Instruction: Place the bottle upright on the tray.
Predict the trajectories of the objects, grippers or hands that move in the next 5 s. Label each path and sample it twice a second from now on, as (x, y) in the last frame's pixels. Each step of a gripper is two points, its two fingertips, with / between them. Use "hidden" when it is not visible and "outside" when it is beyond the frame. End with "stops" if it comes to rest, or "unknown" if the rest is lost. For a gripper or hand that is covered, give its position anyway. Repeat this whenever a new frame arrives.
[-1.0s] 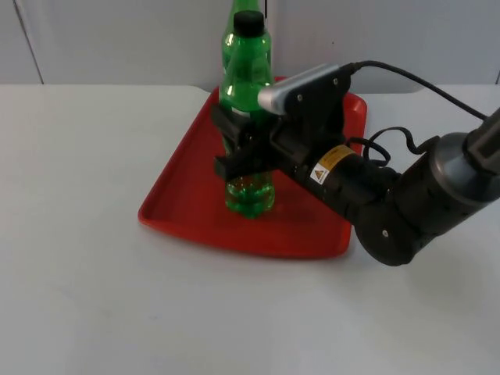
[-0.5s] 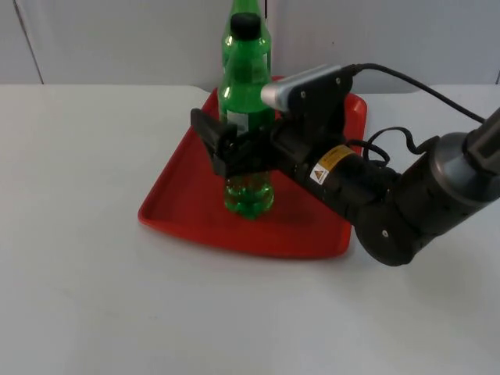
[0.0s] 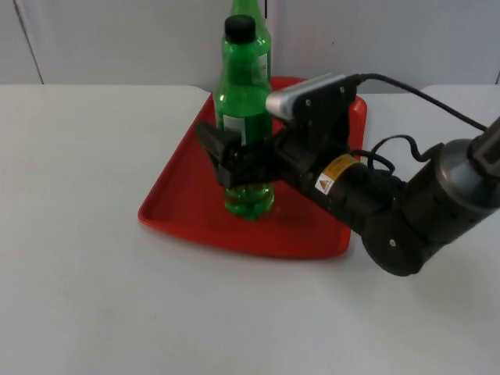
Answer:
robot's right gripper: (208, 130)/(262, 109) (228, 155)/(282, 132) (263, 184)/(318, 157) (301, 219)/(358, 190) (385, 203)/(453, 176) outside outside stops

